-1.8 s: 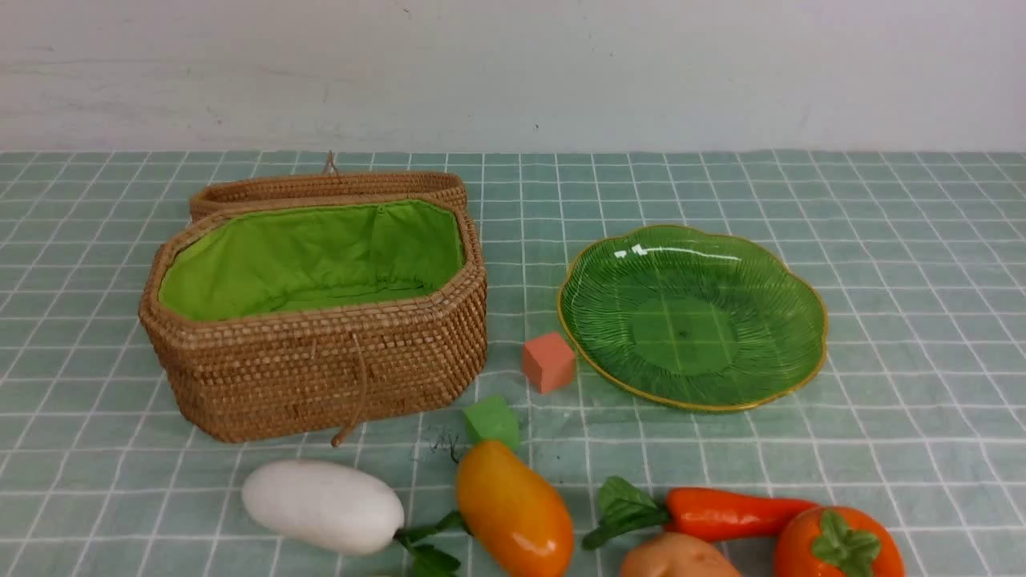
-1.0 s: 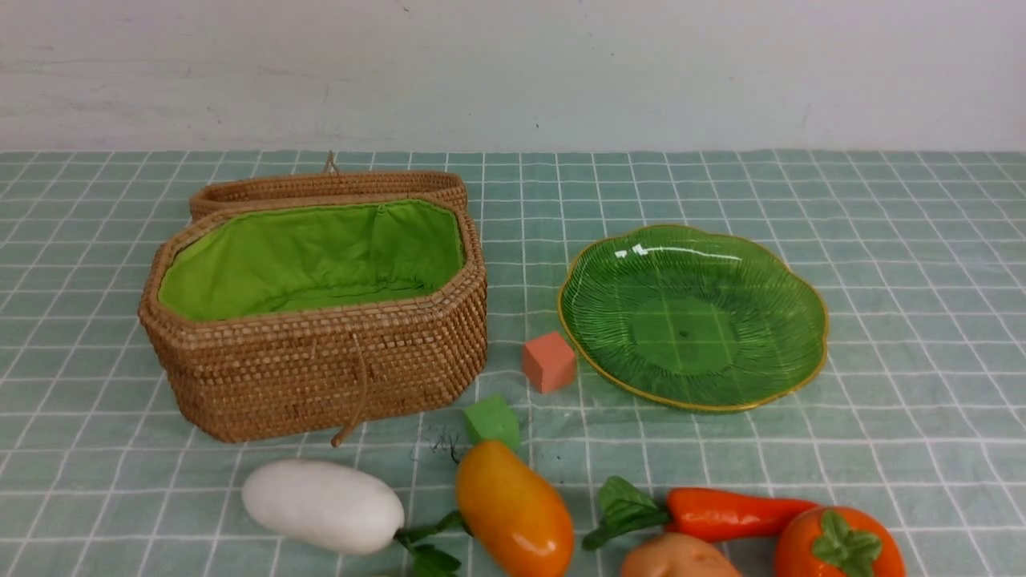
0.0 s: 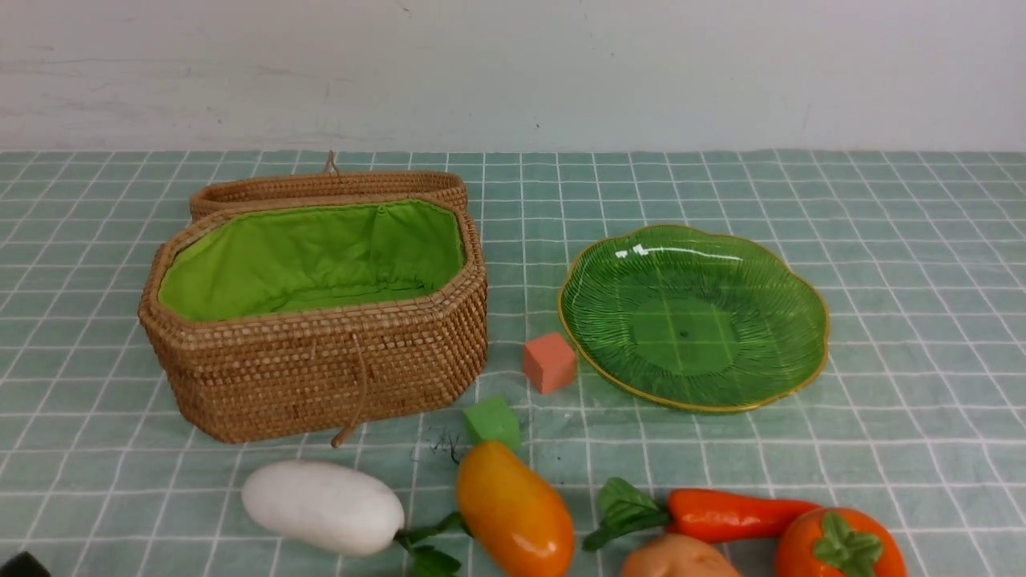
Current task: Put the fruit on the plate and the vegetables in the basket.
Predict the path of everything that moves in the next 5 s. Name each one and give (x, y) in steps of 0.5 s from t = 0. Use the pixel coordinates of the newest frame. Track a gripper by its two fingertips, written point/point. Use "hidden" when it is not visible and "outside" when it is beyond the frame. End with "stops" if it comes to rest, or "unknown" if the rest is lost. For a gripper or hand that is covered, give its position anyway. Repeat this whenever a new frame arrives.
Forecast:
yellow lemon: hidden hidden hidden hidden hidden (362, 567) (473, 419) (624, 318) (651, 330) (696, 267) (705, 258)
robot's left gripper: outside outside outside (204, 529)/(265, 555) (316, 568)/outside outside (378, 391)/(448, 459) (611, 280)/(683, 306) (628, 304)/(700, 318) (554, 255)/(631, 295) (290, 434)/(291, 518)

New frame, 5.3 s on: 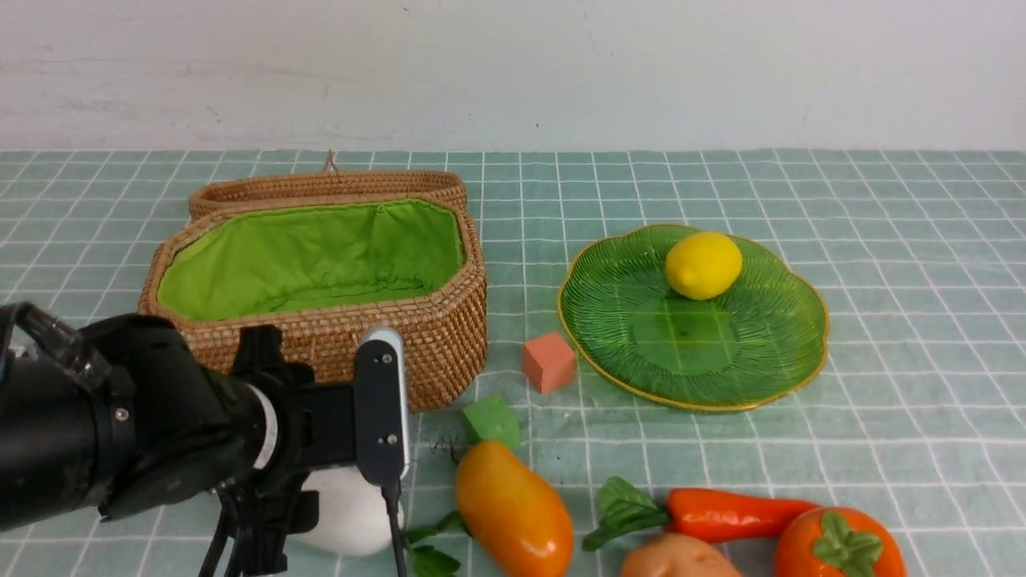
white radish with leaves: (330, 510) (330, 510) (330, 510) (330, 510) (330, 510) (330, 510) (330, 510) (324, 482) (315, 392) (319, 208) (337, 308)
robot's left gripper: (303, 418)/(305, 494) (301, 487)/(311, 570) (290, 478)/(321, 554) (318, 416)/(316, 485) (419, 460)/(432, 524) (326, 440)/(336, 511) (313, 443)/(313, 525) (322, 498)/(324, 561) (293, 361)/(304, 431) (301, 174)/(327, 239) (273, 203)/(333, 264)

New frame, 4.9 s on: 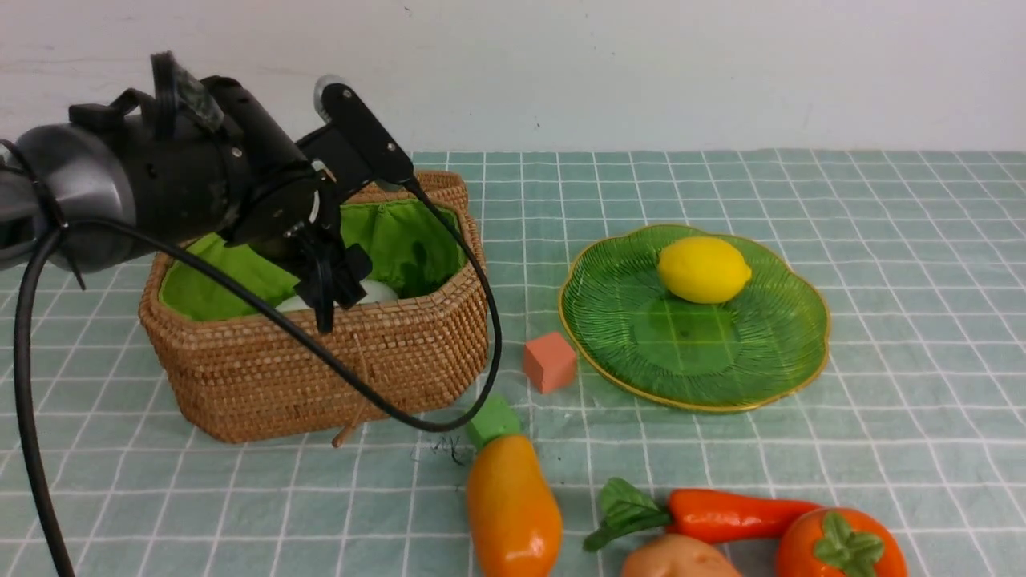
orange mango: (513, 508) (513, 508) (513, 508) (514, 504) (517, 495) (588, 350) (637, 312) stops
robot's left gripper: (282, 207)/(336, 273) (218, 278)/(304, 302) (437, 460)/(527, 462) (474, 502)/(555, 491) (481, 489)/(557, 490) (545, 337)/(624, 341) (625, 278)/(689, 277) (610, 307)/(680, 304) (562, 234)/(638, 251) (413, 351)/(482, 411) outside

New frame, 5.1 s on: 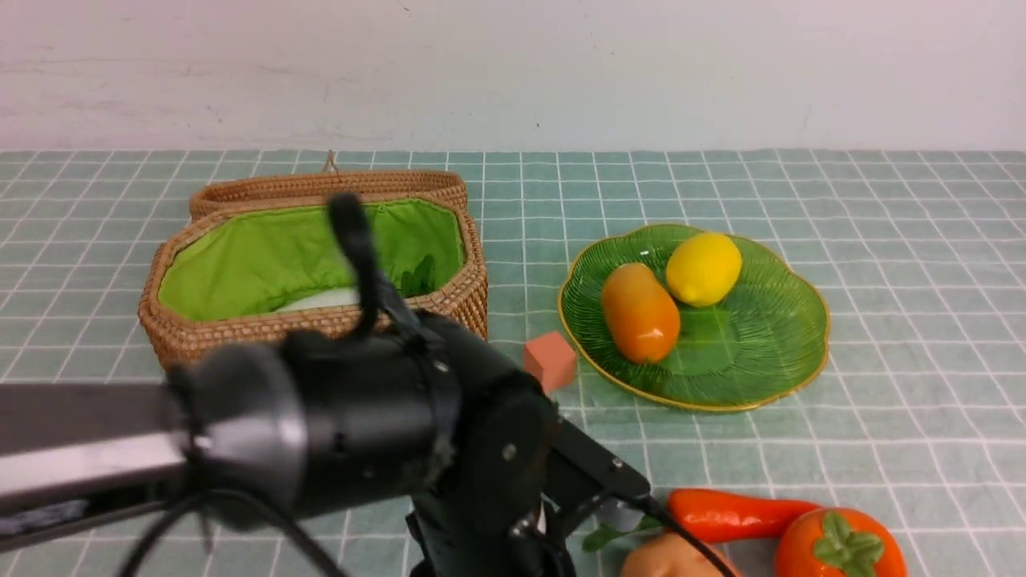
purple eggplant: hidden (428, 495) (292, 180) (321, 204) hidden hidden hidden hidden hidden hidden hidden
brown potato: (680, 572) (680, 572) (680, 572) (680, 572) (680, 572) (680, 572) (680, 572) (681, 572) (679, 558) (616, 455) (484, 347)
robot's left gripper: outside (462, 561)/outside (269, 128)/(311, 151) (304, 170)/(352, 202) (419, 253)/(464, 317) (679, 469)/(677, 566) (703, 550)/outside (697, 559)/outside (700, 544)/outside (608, 350)/(618, 414) (344, 177)/(379, 215)

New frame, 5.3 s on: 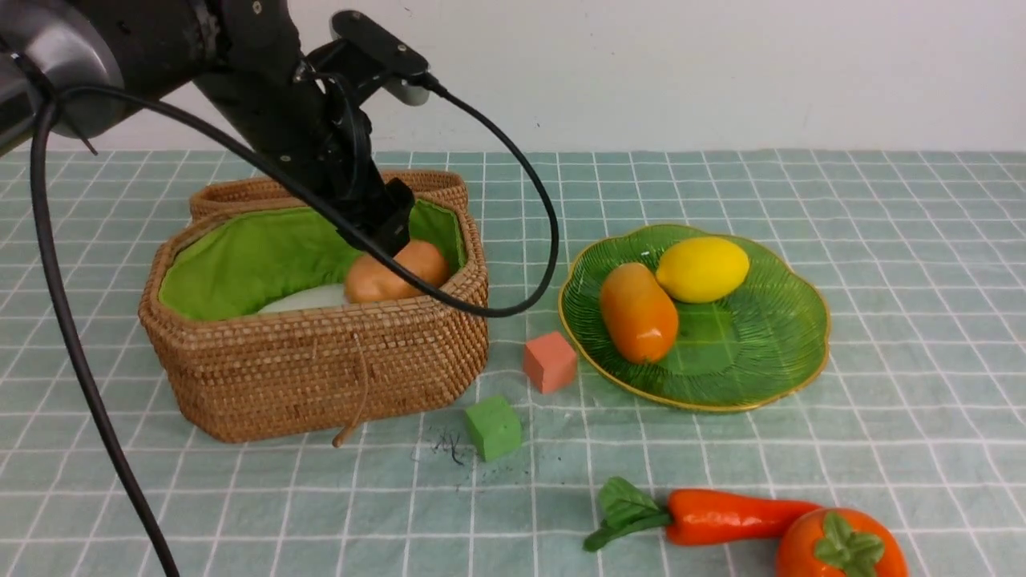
robot's left gripper: (341, 195)/(396, 243) (183, 156)/(238, 192) (88, 523)/(88, 523) (88, 514)/(88, 514) (4, 453)/(4, 453) outside outside stops

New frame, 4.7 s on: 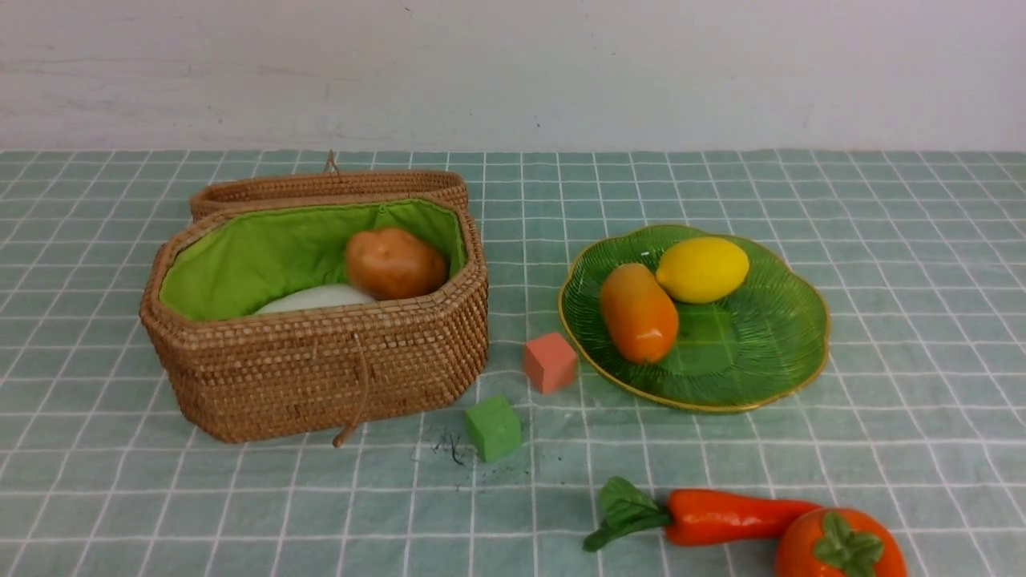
orange persimmon: (838, 555) (838, 555) (838, 555) (828, 455) (817, 355) (794, 293) (775, 307) (773, 332) hidden hidden (773, 332)
carrot with leaves: (725, 515) (725, 515) (725, 515) (725, 515) (725, 515) (725, 515) (725, 515) (725, 515) (690, 482) (604, 406) (401, 240)
robot's right gripper: outside outside (876, 555)/(928, 557) (807, 559)/(892, 572) (826, 536)/(891, 543) (794, 214)/(852, 225) (754, 300)/(825, 308) (747, 476)/(772, 413) outside/(711, 525) (590, 412)/(592, 370) (351, 197)/(373, 159)

